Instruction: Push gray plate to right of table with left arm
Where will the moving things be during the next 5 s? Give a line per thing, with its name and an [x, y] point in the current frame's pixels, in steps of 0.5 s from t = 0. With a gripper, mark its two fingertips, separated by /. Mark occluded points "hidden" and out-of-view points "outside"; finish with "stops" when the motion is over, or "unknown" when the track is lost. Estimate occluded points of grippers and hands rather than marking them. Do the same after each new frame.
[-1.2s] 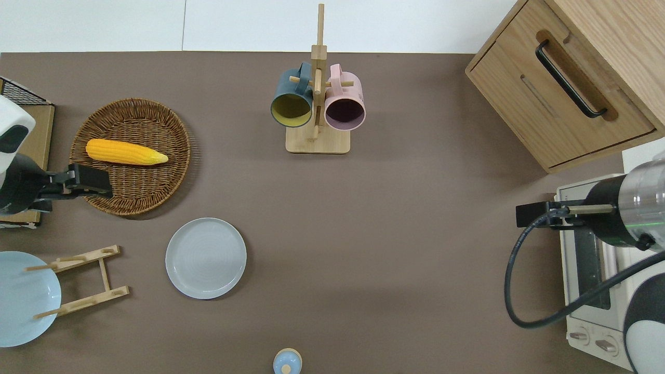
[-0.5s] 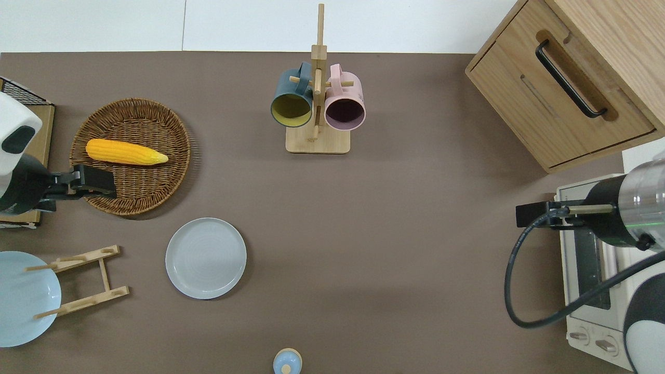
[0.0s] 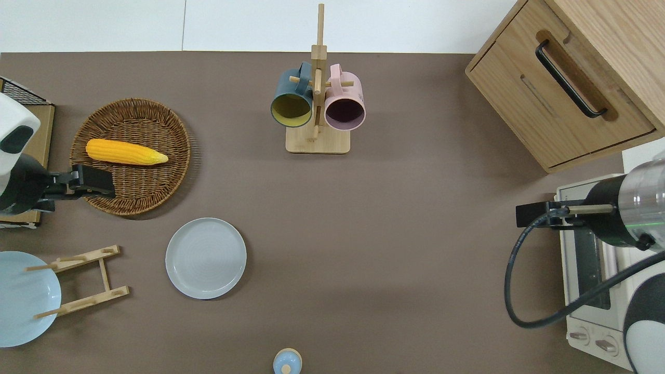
gray plate: [206, 258] [206, 258] [206, 258] [206, 258] [206, 258] [206, 258] [206, 258] [207, 258] [209, 258] [211, 258] [264, 258]
left gripper: [113, 177]/[115, 195] [120, 184]/[121, 203] [126, 192]/[127, 210] [148, 213]/[148, 228] [170, 234]/[169, 246] [178, 244]/[177, 254] [180, 248]/[179, 258] [181, 250]/[179, 261] [181, 251]/[179, 262] [181, 251]/[179, 263] [237, 252]/[234, 264]

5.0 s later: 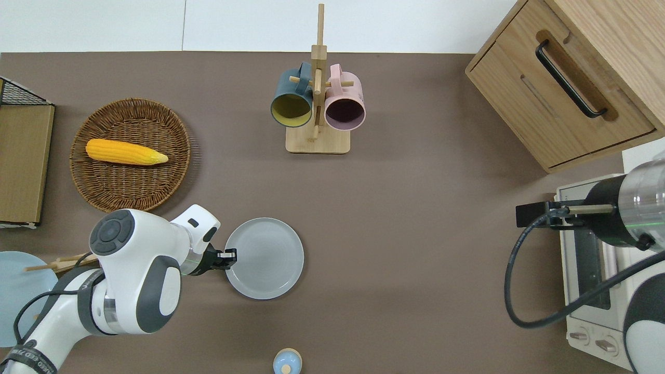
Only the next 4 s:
gray plate: [264, 258] [319, 261] [356, 259] [376, 259] [395, 259] stops
left gripper: [237, 252]/[234, 264] [297, 260]/[298, 268] [335, 260]/[337, 268] [355, 259]/[357, 268] [375, 259]/[377, 267] [383, 255]/[386, 265] [368, 247]/[369, 257] [313, 235]/[314, 247] [248, 219]/[247, 234]

